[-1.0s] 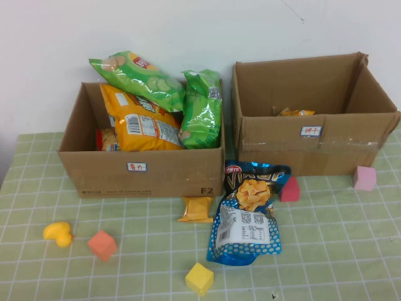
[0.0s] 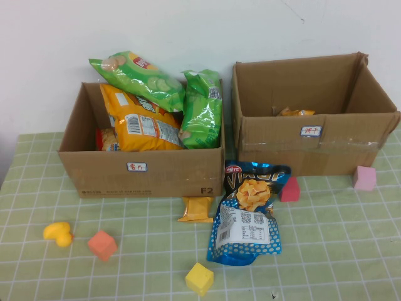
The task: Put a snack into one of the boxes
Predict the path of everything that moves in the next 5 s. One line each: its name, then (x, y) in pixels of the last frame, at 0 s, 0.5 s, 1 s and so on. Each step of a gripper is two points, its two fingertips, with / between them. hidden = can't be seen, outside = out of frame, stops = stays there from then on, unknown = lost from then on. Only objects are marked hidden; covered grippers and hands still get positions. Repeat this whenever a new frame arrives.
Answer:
small orange snack packet: (196, 209) (196, 209) (196, 209) (196, 209) (196, 209) (196, 209) (196, 210) (195, 209) (202, 198) hidden hidden
robot's left gripper: outside (6, 277)/(6, 277) (28, 258)/(28, 258) (69, 230)/(69, 230) (164, 220)/(165, 220) (190, 199)/(223, 221) (185, 202)/(219, 214) (190, 213)/(199, 216) (225, 181)/(230, 185) (286, 82)/(292, 84) (255, 82)/(279, 86)

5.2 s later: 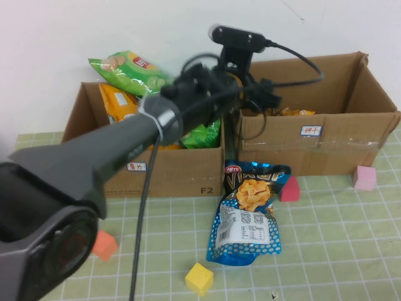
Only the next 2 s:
robot's left gripper: (235, 85)/(264, 90) (197, 66)/(197, 66) (141, 191)/(141, 191) (52, 272)/(52, 272) (9, 262)/(9, 262)

